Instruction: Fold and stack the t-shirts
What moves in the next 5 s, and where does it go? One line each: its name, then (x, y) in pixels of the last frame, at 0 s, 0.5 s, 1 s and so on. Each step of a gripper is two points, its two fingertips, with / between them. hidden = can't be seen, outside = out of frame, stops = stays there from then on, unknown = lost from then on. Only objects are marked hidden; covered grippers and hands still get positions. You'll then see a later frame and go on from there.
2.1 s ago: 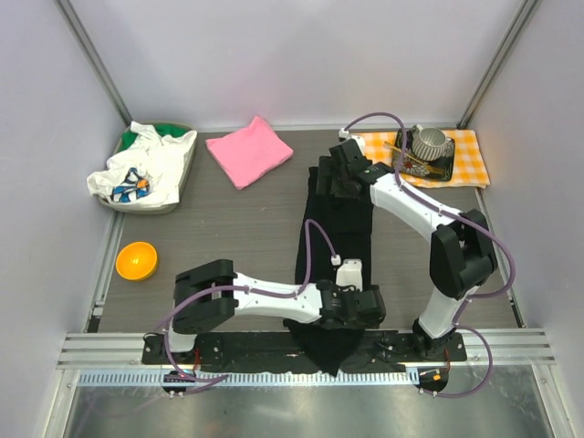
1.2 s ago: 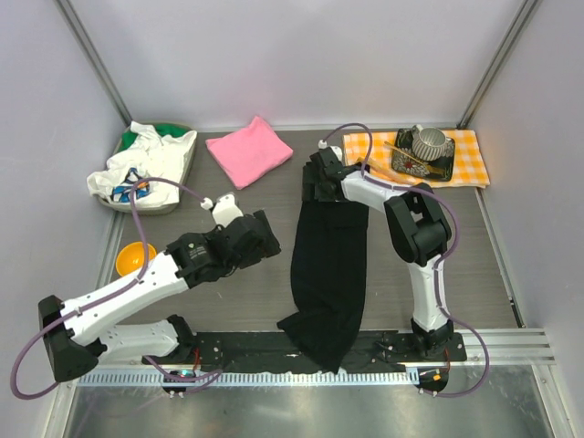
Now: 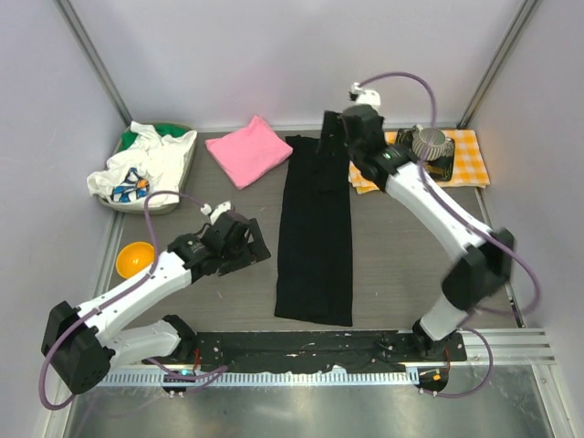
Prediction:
black t-shirt: (315, 232) (315, 232) (315, 232) (315, 232) (314, 233) (314, 233) (313, 226) (314, 211) (314, 206) (313, 202) (313, 201)
robot's left gripper: (241, 265)/(270, 254) (256, 303)/(282, 293) (280, 312)/(300, 302) (290, 309)/(294, 307) (293, 308)/(293, 308) (288, 318)/(288, 318) (291, 295)/(291, 295) (282, 256)/(282, 256) (291, 232)/(291, 232) (289, 215)/(289, 215) (266, 191)/(289, 177)
robot's right gripper: (322, 142)/(355, 145) (344, 270)/(373, 271) (344, 305)/(368, 308) (338, 311)/(359, 316) (335, 315)/(342, 317) (338, 324)/(339, 324) (326, 298)/(327, 298) (338, 247)/(338, 247) (345, 228)/(345, 228) (340, 214)/(340, 214) (334, 194)/(362, 199)

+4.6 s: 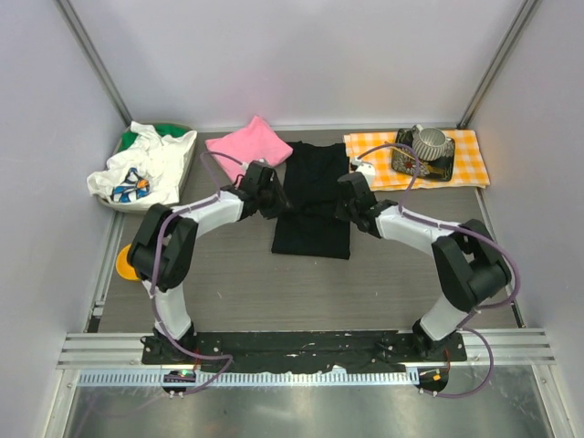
black t-shirt: (313, 201) (313, 201) (313, 201) (313, 201) (313, 201) (313, 201) (313, 201) (312, 210) (308, 229) (299, 245) (296, 234)
robot's left gripper: (285, 211)/(294, 206) (258, 213)/(282, 200) (257, 256)/(281, 245) (270, 242)/(291, 230) (277, 250)/(284, 246) (285, 249)/(285, 249) (285, 249)/(285, 249) (284, 251)/(284, 251) (283, 287)/(283, 287) (276, 311)/(276, 311) (290, 265)/(290, 265)
robot's right gripper: (339, 208)/(343, 209) (335, 201)/(364, 206) (336, 246)/(364, 249) (335, 250)/(361, 255) (335, 250)/(360, 255) (336, 251)/(360, 257) (336, 252)/(350, 257) (339, 252)/(339, 252) (334, 284)/(335, 284) (331, 302)/(331, 302) (315, 264)/(315, 264)

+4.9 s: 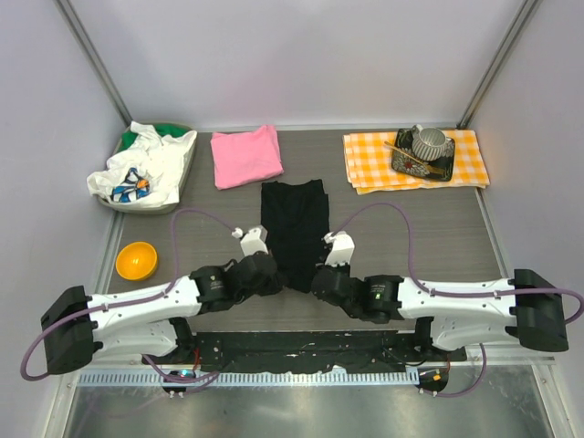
black t-shirt: (296, 237) (296, 226) (296, 214) (297, 207) stops
robot's left gripper: (289, 278)/(289, 278) (282, 226)/(282, 226) (272, 207)/(272, 207) (272, 182)/(272, 182) (258, 182)/(279, 167) (237, 228)/(260, 213) (227, 245)/(250, 229) (227, 243)/(248, 226) (229, 238)/(249, 221) (230, 235)/(250, 218) (236, 235)/(253, 217)
robot's right gripper: (315, 277)/(316, 277) (329, 225)/(330, 225) (326, 207)/(327, 207) (321, 184)/(322, 184) (310, 170)/(333, 175) (275, 200)/(301, 186) (303, 242)/(315, 216) (307, 252)/(312, 229) (306, 241)/(315, 220) (312, 229)/(313, 228) (312, 230)/(312, 230)

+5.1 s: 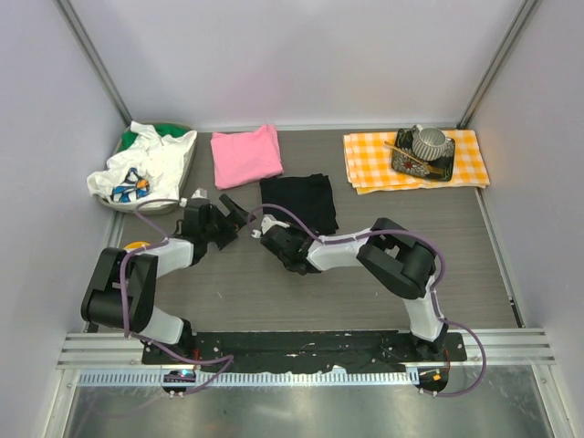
black t-shirt: (299, 205) (300, 207) (300, 209) (300, 210) (299, 211) (297, 215) (294, 218) (290, 222) (292, 221) (290, 191) (293, 170)
robot's left gripper: (238, 235)/(255, 217) (259, 235)/(267, 215) (264, 234)/(264, 215) (265, 227)/(264, 208) (264, 232)/(268, 212) (269, 232)/(274, 211) (272, 231)/(277, 211) (275, 230)/(275, 227) (276, 222)/(276, 221) (283, 185)/(284, 184) (300, 156)/(301, 155)
robot's right gripper: (312, 231)/(313, 230) (315, 225)/(315, 225) (315, 228)/(315, 227) (315, 228)/(316, 228) (315, 229)/(315, 228) (310, 229)/(310, 229) (304, 228)/(305, 227) (302, 232)/(302, 231) (310, 241)/(329, 218) (321, 243)/(350, 230) (325, 259)/(354, 246)

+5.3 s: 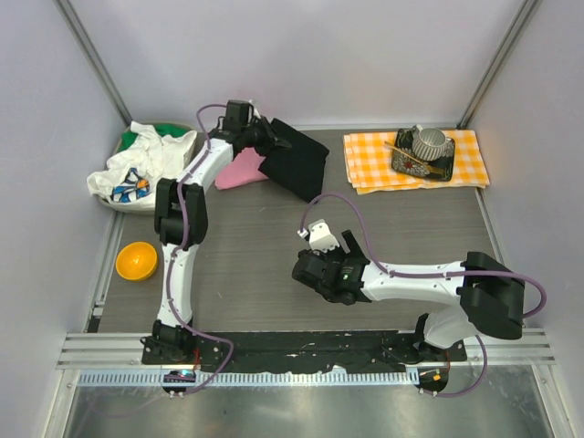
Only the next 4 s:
black t-shirt: (295, 160) (275, 140) (254, 148) (237, 155) (233, 159) stops
folded pink t-shirt: (246, 157) (246, 157) (244, 157) (238, 158) stops
robot's left gripper: (290, 146)/(291, 145) (270, 125)/(271, 124) (244, 141)/(244, 140) (219, 144)/(222, 137) (204, 163)/(214, 141) (159, 140)/(175, 114) (193, 171)/(219, 153) (208, 216)/(239, 206) unknown
robot's right gripper: (324, 261)/(354, 248) (321, 262)/(350, 249) (320, 264)/(349, 250) (319, 265)/(348, 251) (319, 266)/(348, 252) (319, 263)/(348, 249) (318, 223)/(351, 216) (344, 194)/(378, 193) unknown

